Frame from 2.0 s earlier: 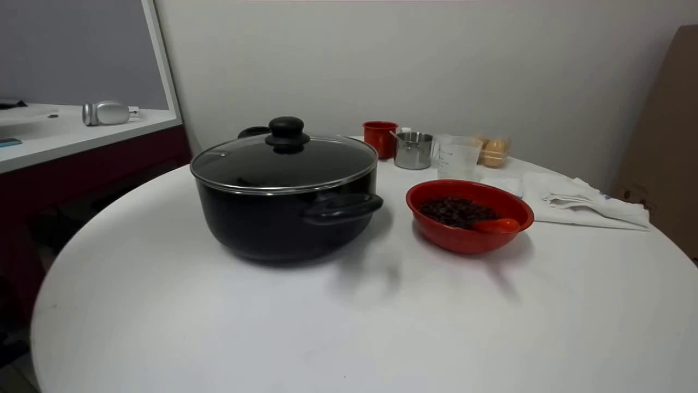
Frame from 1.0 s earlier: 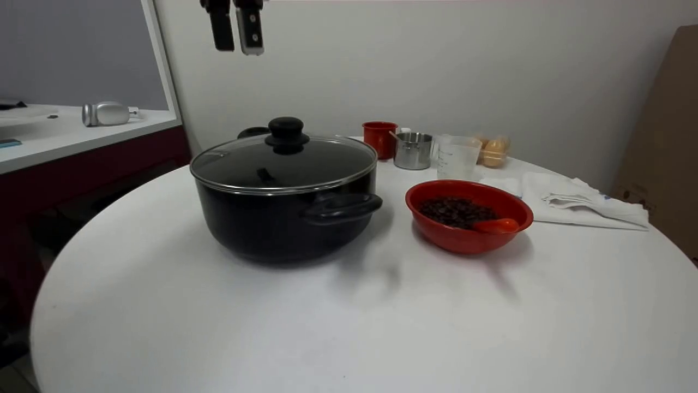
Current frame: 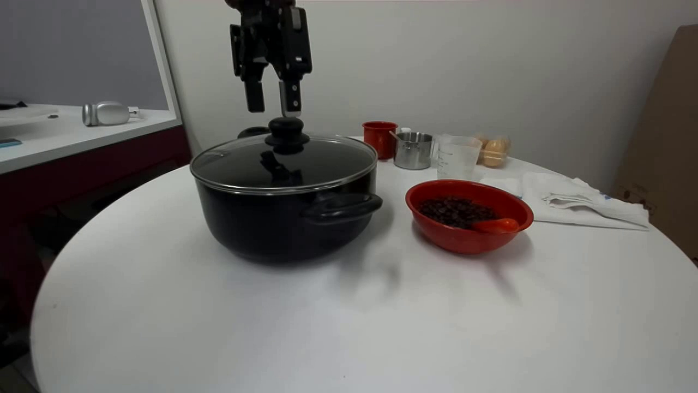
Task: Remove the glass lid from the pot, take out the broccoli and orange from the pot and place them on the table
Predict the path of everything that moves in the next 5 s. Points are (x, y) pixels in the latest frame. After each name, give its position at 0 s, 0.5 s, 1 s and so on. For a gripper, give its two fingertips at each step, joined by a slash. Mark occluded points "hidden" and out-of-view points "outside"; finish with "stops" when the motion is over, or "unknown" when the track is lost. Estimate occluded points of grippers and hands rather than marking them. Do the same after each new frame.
glass lid with black knob: (284, 160) (281, 160) (279, 159) (273, 160) (265, 162) (265, 162) (265, 162) (265, 162) (267, 159) (259, 140) (263, 103)
black two-handled pot: (285, 196) (283, 196) (282, 195) (274, 196) (266, 198) stops
gripper: (292, 116)/(259, 113) (306, 125)/(273, 121) (306, 134)/(288, 131) (296, 132)/(290, 130) (285, 119)/(262, 114) (266, 110)/(234, 105) (290, 114)/(256, 110) (278, 126)/(246, 121) (282, 134)/(262, 132) (275, 121)/(256, 119) (254, 56)/(235, 56)

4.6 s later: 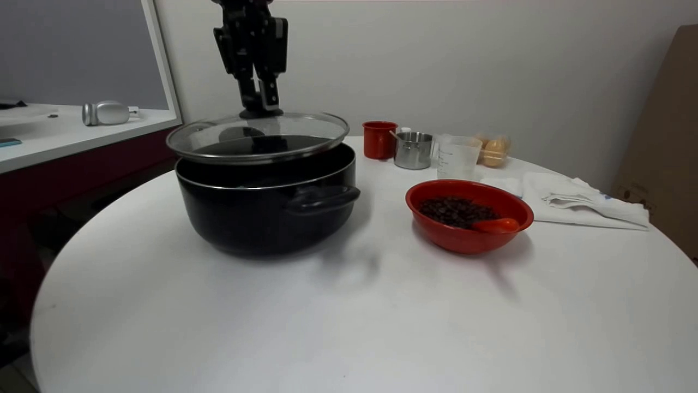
glass lid with black knob: (257, 135) (265, 94) (272, 53) (273, 63) (273, 79) (267, 95) (255, 109) (228, 105) (191, 107) (152, 110) (110, 112)
gripper: (271, 109)/(252, 107) (252, 48)/(233, 48) (279, 27)/(258, 29) (305, 41)/(284, 42) (296, 59)/(274, 58) (279, 89)/(257, 89) (268, 99)/(246, 99) (247, 94)/(224, 94) (210, 90)/(184, 87) (180, 99)/(151, 95) (138, 103)/(103, 96)

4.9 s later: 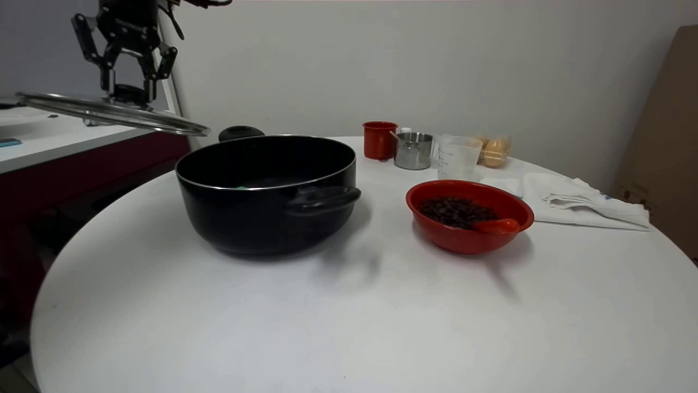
glass lid with black knob: (113, 111) (103, 115) (142, 116) (184, 114) (207, 104) (223, 85) (241, 107) (253, 127) hidden hidden hidden
black two-handled pot: (266, 192) (266, 192) (273, 193) (283, 193) (288, 193) (289, 193) (289, 193) (289, 193) (289, 196) stops
green toy broccoli: (242, 200) (243, 200) (250, 199) (264, 197) (273, 196) (274, 195) (274, 195) (274, 195) (273, 198) stops
gripper: (148, 102)/(115, 96) (140, 107)/(104, 99) (174, 108)/(141, 101) (209, 105)/(180, 99) (234, 96)/(207, 91) (240, 71)/(215, 69) (256, 94)/(234, 93) (271, 117)/(250, 115) (287, 128)/(266, 128) (297, 135)/(276, 136) (295, 149)/(273, 149)

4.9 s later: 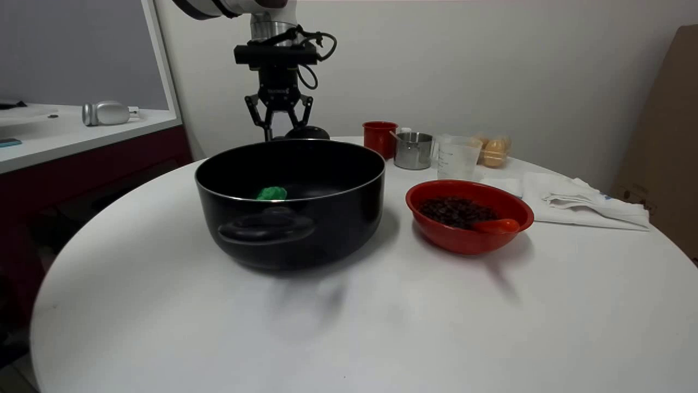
gripper: (294, 147)/(273, 148) (301, 152)/(275, 152) (302, 126)/(261, 126) (306, 65)/(258, 64) (334, 51)/(279, 51) (339, 30)/(284, 31) (327, 74)/(269, 79) (293, 144)/(230, 151) (298, 180)/(233, 190) (275, 188)/(210, 197) (279, 188)/(218, 195)

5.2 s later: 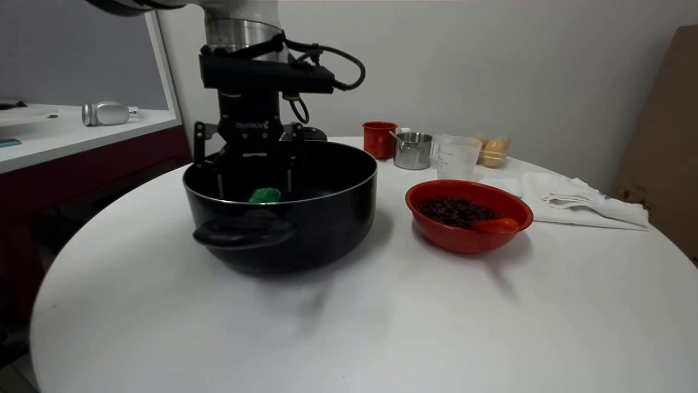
green toy broccoli: (266, 203) (265, 203) (261, 197) (256, 171) (284, 119) (364, 85) (398, 127) (320, 210) (326, 257) (332, 304) (337, 345)
gripper: (285, 192)/(225, 200) (283, 211)/(233, 217) (269, 211)/(244, 215) (262, 185)/(236, 188) (290, 134)/(263, 135) (376, 104)/(346, 107) (421, 151)/(380, 155) (337, 233)/(292, 235) (344, 300)/(298, 303) (351, 354)/(303, 356) (386, 339)/(294, 342)

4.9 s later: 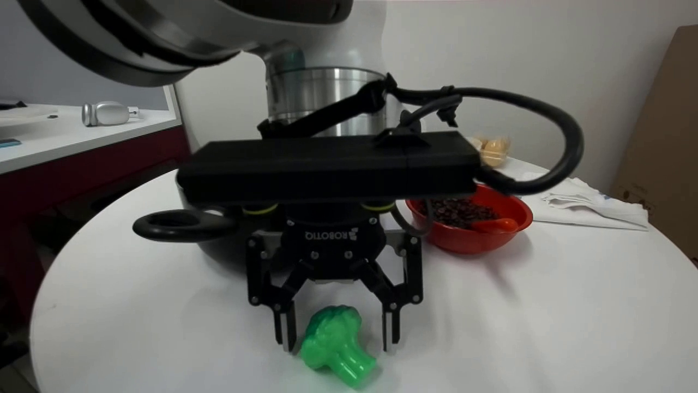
gripper: (383, 345)/(297, 347) (383, 249)/(297, 258) (369, 146)/(281, 160) (312, 99)/(242, 105) (306, 98)/(248, 99) (329, 80)/(272, 81) (329, 77)/(272, 79) (302, 113)/(240, 118) (306, 158)/(231, 166) (327, 183)/(255, 197) (324, 208)/(256, 221)

